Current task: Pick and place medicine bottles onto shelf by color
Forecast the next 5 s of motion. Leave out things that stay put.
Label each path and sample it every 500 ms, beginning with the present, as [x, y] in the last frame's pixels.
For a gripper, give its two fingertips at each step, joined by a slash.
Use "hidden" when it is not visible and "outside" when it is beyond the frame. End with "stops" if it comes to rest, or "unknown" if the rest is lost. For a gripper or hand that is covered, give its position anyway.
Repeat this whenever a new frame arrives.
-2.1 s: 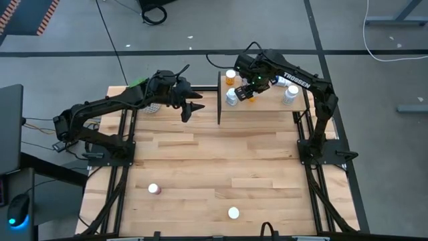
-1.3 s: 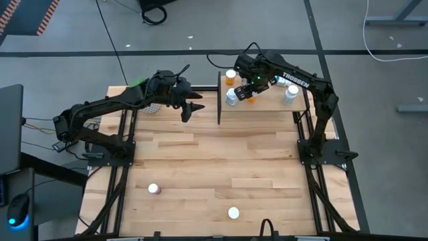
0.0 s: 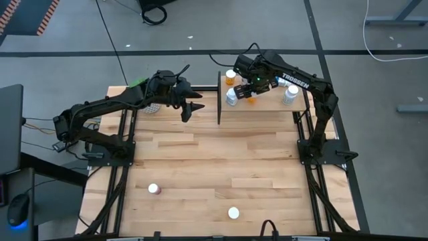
robot's left gripper: [202, 97]/[204, 106] [202, 97]/[204, 106] [203, 97]/[205, 105] [199, 90]/[202, 98] [196, 87]/[200, 95] stops
robot's right gripper: [248, 97]/[257, 94] [249, 95]/[258, 93] [248, 96]/[257, 95] [248, 102]/[257, 101] [245, 99]/[254, 98] [247, 99]/[258, 98] [249, 93]/[262, 92] [251, 81]/[264, 79] [250, 79]/[263, 78] [250, 82]/[262, 79] [253, 80]/[265, 77]

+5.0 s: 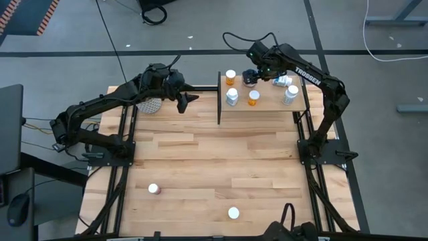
robot's left gripper: [195, 89]/[199, 97] [195, 89]/[199, 97] [192, 87]/[196, 94] [192, 96]/[194, 103] [196, 103]/[199, 109] [194, 91]/[197, 96] [190, 79]/[193, 84] [187, 74]/[191, 80] [186, 75]/[190, 81] stops
robot's right gripper: [253, 80]/[265, 77] [256, 81]/[267, 78] [259, 80]/[271, 78] [247, 106]/[257, 99] [254, 108]/[265, 101] [275, 77]/[288, 75] [276, 75]/[288, 74] [277, 75]/[290, 76] [278, 80]/[293, 79] [276, 82]/[291, 80] [282, 68]/[297, 66]

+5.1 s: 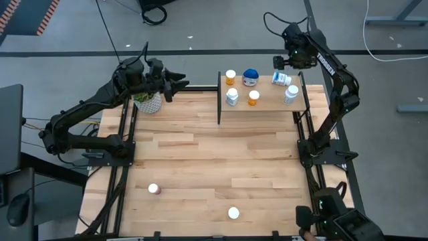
white bottle with blue label: [282, 79] [278, 81] [274, 82] [272, 83] [272, 84] [272, 84] hidden hidden hidden [272, 84] [272, 84]
robot's left gripper: [186, 76]/[189, 82] [185, 75]/[189, 81] [185, 76]/[189, 81] [185, 76]/[189, 81] [185, 75]/[189, 81] [185, 77]/[189, 84] [186, 84]/[189, 90] [189, 88]/[192, 94] [189, 113]/[192, 118] [163, 150]/[163, 157] [146, 164]/[147, 177]
robot's right gripper: [282, 69]/[297, 69] [279, 73]/[295, 73] [272, 76]/[287, 76] [267, 77]/[282, 77] [267, 70]/[282, 76] [264, 73]/[279, 75] [266, 78]/[279, 72] [264, 90]/[272, 80] [257, 116]/[267, 105] [250, 144]/[265, 138] [241, 174]/[256, 167]

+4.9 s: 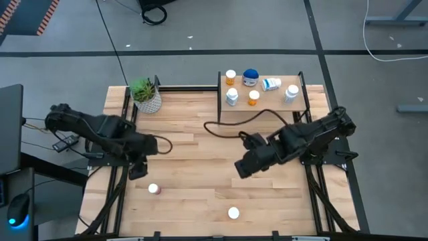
pink bottle with white cap: [154, 189] [154, 189] hidden hidden hidden hidden [186, 180] [201, 174] [197, 160] [188, 144] hidden
robot's left gripper: [146, 162]/[147, 174] [145, 171]/[152, 183] [146, 179]/[153, 192] [150, 185]/[156, 197] [151, 184]/[157, 195] [154, 186]/[157, 193] [185, 173]/[185, 181] [202, 153]/[199, 164] [189, 142]/[188, 148] [192, 142]/[192, 150] [194, 154]/[195, 163]
robot's right gripper: [240, 171]/[256, 164] [243, 179]/[258, 169] [243, 177]/[258, 168] [245, 179]/[259, 170] [245, 180]/[259, 170] [245, 180]/[259, 170] [244, 181]/[255, 167] [222, 173]/[230, 153] [227, 170]/[236, 153] [235, 201]/[245, 185] [230, 227]/[239, 210]

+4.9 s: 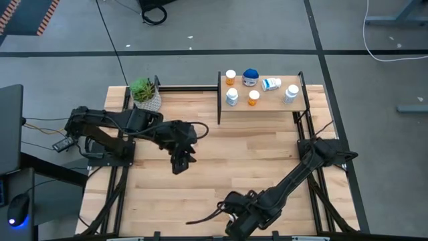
orange pill bottle with white cap: [233, 212] [233, 212] [233, 212] [233, 212] [233, 212] [233, 212] hidden hidden hidden hidden [270, 98]
robot's left gripper: [195, 152]/[196, 160] [192, 162]/[193, 170] [192, 162]/[193, 171] [192, 162]/[193, 171] [192, 162]/[193, 171] [192, 162]/[193, 171] [192, 163]/[193, 171] [192, 163]/[193, 171] [194, 142]/[195, 150] [186, 108]/[188, 115] [183, 92]/[185, 98]
robot's right gripper: [230, 226]/[240, 210] [227, 220]/[236, 201] [230, 218]/[238, 199] [229, 220]/[237, 202] [230, 220]/[238, 203] [229, 220]/[238, 203] [231, 218]/[238, 205] [233, 213]/[238, 204] [237, 178]/[245, 171] [249, 128]/[259, 124] [261, 99]/[271, 97]

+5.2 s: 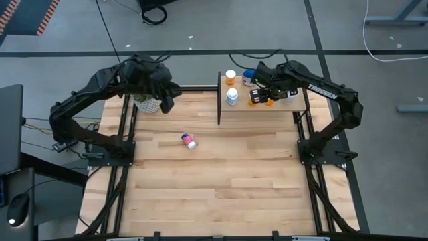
robot's left gripper: [180, 88]/[183, 94] [177, 86]/[180, 91] [177, 86]/[180, 91] [177, 86]/[180, 91] [177, 86]/[180, 91] [177, 86]/[180, 91] [177, 86]/[180, 91] [178, 85]/[180, 90] [178, 84]/[180, 91] [174, 81]/[177, 88] [169, 78]/[173, 84]
robot's right gripper: [263, 99]/[272, 97] [265, 104]/[274, 104] [268, 97]/[277, 98] [268, 96]/[277, 96] [266, 99]/[275, 99] [266, 98]/[277, 97] [267, 86]/[279, 87] [274, 76]/[285, 79] [270, 74]/[280, 73] [269, 63]/[276, 56] [269, 83]/[273, 75]

